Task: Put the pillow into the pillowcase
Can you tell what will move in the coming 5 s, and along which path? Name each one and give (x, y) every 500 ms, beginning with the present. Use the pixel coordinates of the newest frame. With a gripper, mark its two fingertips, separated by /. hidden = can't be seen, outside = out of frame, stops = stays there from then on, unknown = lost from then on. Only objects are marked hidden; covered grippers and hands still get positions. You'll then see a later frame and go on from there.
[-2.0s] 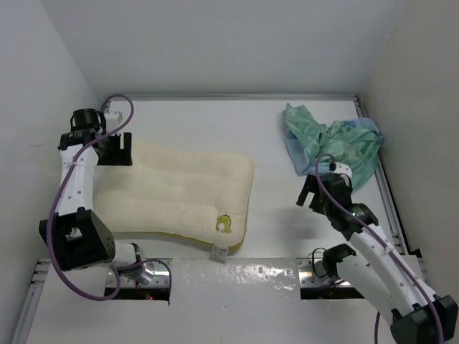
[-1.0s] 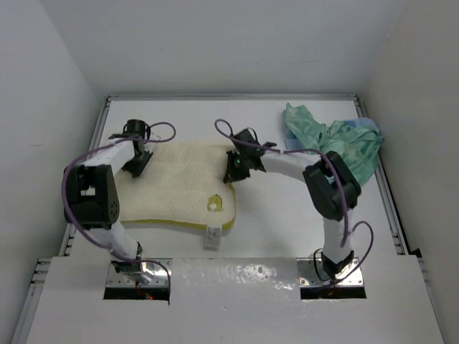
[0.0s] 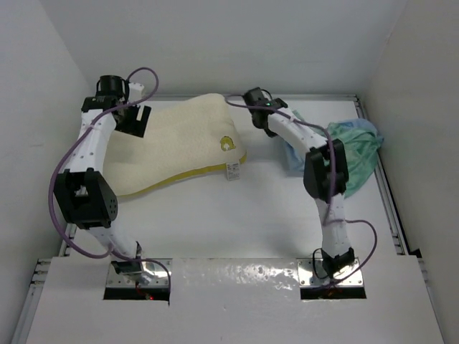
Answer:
green and blue pillowcase: (333, 148) (263, 172) (229, 188) (225, 192) (226, 190) (235, 173) (253, 186) (254, 186) (255, 186) (263, 175) (271, 158)
robot's left gripper: (120, 129)/(142, 135) (122, 119)/(146, 126) (130, 114)/(154, 123) (132, 128)/(155, 137) (129, 136)/(152, 145) (121, 117)/(146, 127) (136, 103)/(159, 114) (194, 151)/(208, 165) (198, 171)/(212, 180) (215, 173)/(216, 173) (192, 176)/(193, 177)
robot's right gripper: (283, 130)/(283, 130) (295, 75)/(295, 75) (258, 117)/(283, 112) (240, 220)/(257, 201) (237, 243)/(237, 242) (226, 135)/(227, 135) (250, 83)/(255, 82) (257, 152)/(260, 152) (235, 202)/(249, 200) (275, 177)/(275, 177) (333, 87)/(359, 92)

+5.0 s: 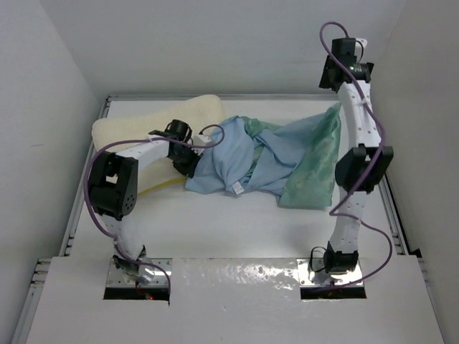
cream pillow: (165, 145) (161, 149) (157, 152) (132, 174) (131, 172) (129, 171) (138, 167) (187, 177) (201, 196) (204, 175) (203, 165)
green and blue pillowcase: (271, 158) (267, 164) (270, 164) (282, 167) (279, 167) (277, 167) (277, 167) (280, 167) (288, 163) (297, 165) (298, 161)
robot's left gripper: (192, 176)/(193, 177) (162, 136)/(177, 153) (143, 166)/(148, 171) (115, 185)/(125, 199) (144, 125)/(156, 144) (160, 146)/(163, 148) (159, 137)/(161, 139) (211, 145)/(212, 146) (233, 173)/(234, 174) (230, 142)/(231, 143) (217, 127)/(227, 132)
robot's right gripper: (333, 87)/(359, 92) (308, 151)/(317, 153) (308, 203)/(309, 204) (324, 152)/(350, 158) (273, 147)/(282, 146) (264, 164)/(273, 163) (272, 166)/(278, 166) (277, 160)/(278, 160) (276, 137)/(276, 137) (273, 156)/(273, 155) (251, 144)/(273, 139)

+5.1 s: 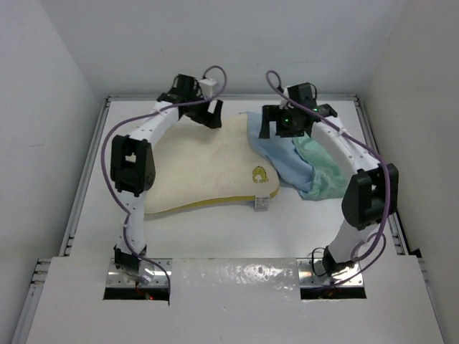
cream pillow: (202, 163) (202, 163) (201, 156) (200, 151) (199, 145) (198, 142) (206, 137) (216, 139) stops
green and blue pillowcase: (298, 161) (294, 154) (292, 148) (292, 148) (292, 147) (289, 145) (288, 154) (297, 170) (301, 175) (299, 176) (291, 179)
robot's left gripper: (207, 118)/(223, 126) (236, 171)/(236, 195) (221, 179)/(223, 202) (224, 160)/(229, 186) (214, 166)/(214, 168) (213, 162)/(214, 164) (216, 147)/(217, 149) (227, 163)/(227, 164) (231, 165)/(232, 167) (224, 166)/(225, 167) (223, 167)/(224, 168)
robot's right gripper: (261, 136)/(284, 135) (287, 186)/(292, 188) (280, 190)/(285, 192) (280, 164)/(287, 167) (270, 159)/(284, 161) (278, 149)/(279, 149) (280, 167)/(280, 167) (265, 187)/(284, 183) (273, 164)/(282, 165) (261, 156)/(262, 156) (266, 161)/(266, 161)

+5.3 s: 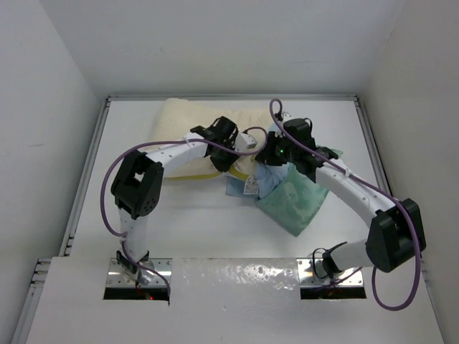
cream pillow: (219, 142) (217, 164) (217, 171) (220, 178) (225, 186) (226, 188) (227, 186) (238, 194) stops
green and blue pillowcase: (286, 181) (293, 197) (297, 201) (297, 201) (302, 196) (303, 194) (303, 193) (312, 179) stops
robot's left gripper: (227, 170)/(228, 171) (231, 185)/(232, 209) (237, 121)/(247, 132) (230, 134)/(237, 146) (236, 150)/(236, 151) (228, 137)/(235, 151) (231, 156)/(232, 157) (237, 165)/(238, 167) stops
robot's right gripper: (255, 158)/(256, 158) (257, 177)/(279, 179) (272, 126)/(285, 128) (273, 137)/(275, 138) (273, 130)/(273, 130) (273, 131)/(274, 131) (272, 130)/(273, 130) (265, 122)/(266, 122) (266, 119)/(268, 119) (262, 137)/(271, 136) (264, 132)/(265, 132)

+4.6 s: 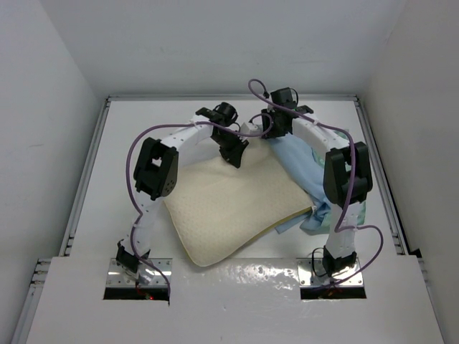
cream pillow: (240, 196) (240, 195) (219, 160) (221, 157) (222, 157) (223, 154) (225, 148) (235, 139) (239, 139) (237, 142) (207, 184)
green and blue pillowcase: (314, 182) (312, 181) (283, 140) (274, 126) (273, 125) (275, 125) (278, 125) (295, 139) (300, 144) (299, 145) (268, 175)
robot's left gripper: (239, 165)/(240, 167) (240, 164)/(241, 165) (214, 134)/(216, 134) (197, 98)/(208, 103) (246, 172)/(256, 192) (245, 178)/(246, 179) (246, 167)/(246, 168) (247, 154)/(248, 154) (245, 155)/(254, 166) (156, 107)/(174, 107) (132, 130)/(152, 129)
robot's right gripper: (264, 137)/(269, 136) (261, 129)/(261, 129) (236, 170)/(244, 170) (275, 145)/(277, 145) (287, 148)/(296, 150) (290, 143)/(297, 144) (284, 148)/(285, 148) (261, 172)/(261, 172) (269, 163)/(284, 163) (269, 113)/(279, 117) (215, 164)/(223, 160)

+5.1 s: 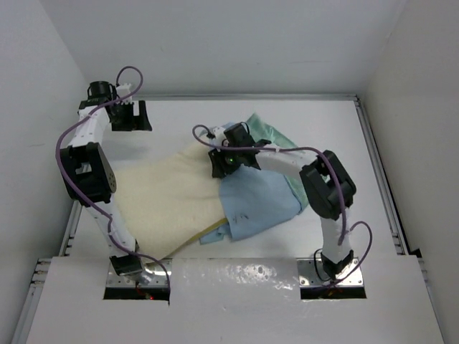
cream pillow: (199, 195) (225, 161) (256, 170) (257, 171) (257, 171) (250, 163) (232, 144) (229, 150) (231, 156) (229, 152) (227, 152)
green and blue pillowcase: (260, 183) (284, 138) (259, 120) (258, 119) (257, 119) (252, 118) (219, 110) (207, 121) (206, 127) (201, 125) (201, 125)
robot's left gripper: (132, 130)/(152, 129) (181, 155)/(193, 161) (215, 184)/(214, 195) (180, 138)/(192, 142) (186, 139)/(197, 142) (197, 145)/(197, 145) (210, 157)/(210, 158) (180, 166)/(182, 173) (211, 106)/(221, 122) (225, 114)/(235, 123) (231, 122)/(232, 123)
robot's right gripper: (216, 174)/(223, 169) (232, 125)/(242, 122) (216, 139)/(234, 135) (224, 127)/(245, 122) (211, 167)/(234, 161) (221, 156)/(222, 156) (221, 116)/(222, 116) (200, 138)/(224, 136) (254, 123)/(276, 122) (258, 151)/(276, 153) (261, 152)/(262, 152)

